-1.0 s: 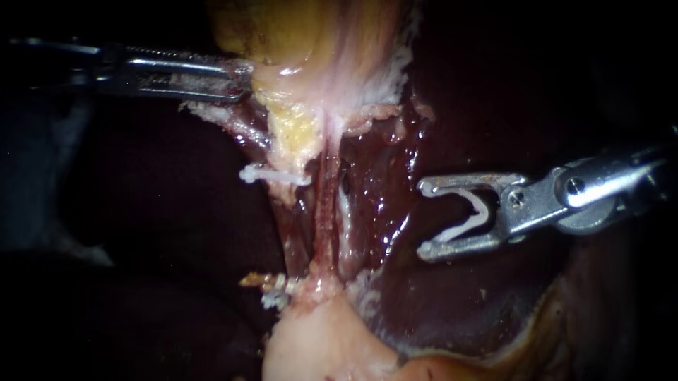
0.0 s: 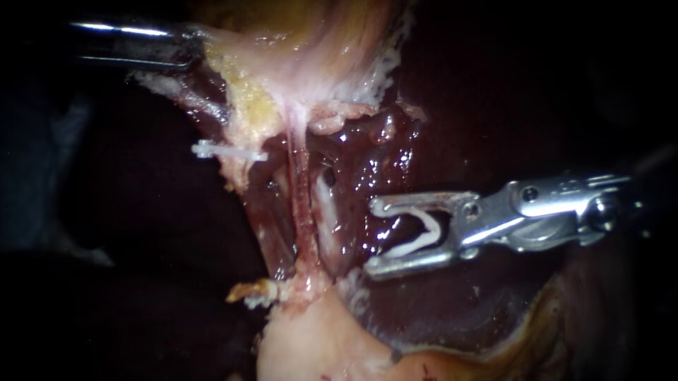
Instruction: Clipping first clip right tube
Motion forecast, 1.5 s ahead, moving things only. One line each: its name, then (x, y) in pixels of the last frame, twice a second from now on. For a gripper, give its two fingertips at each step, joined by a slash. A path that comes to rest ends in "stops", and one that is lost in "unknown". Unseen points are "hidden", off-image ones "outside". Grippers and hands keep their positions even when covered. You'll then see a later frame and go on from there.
white surgical clip: (408, 233) (351, 247) (307, 266) (299, 283)
right gripper: (373, 205)/(367, 269) (318, 225)/(311, 279) (272, 244)/(267, 296) (262, 260)/(257, 313)

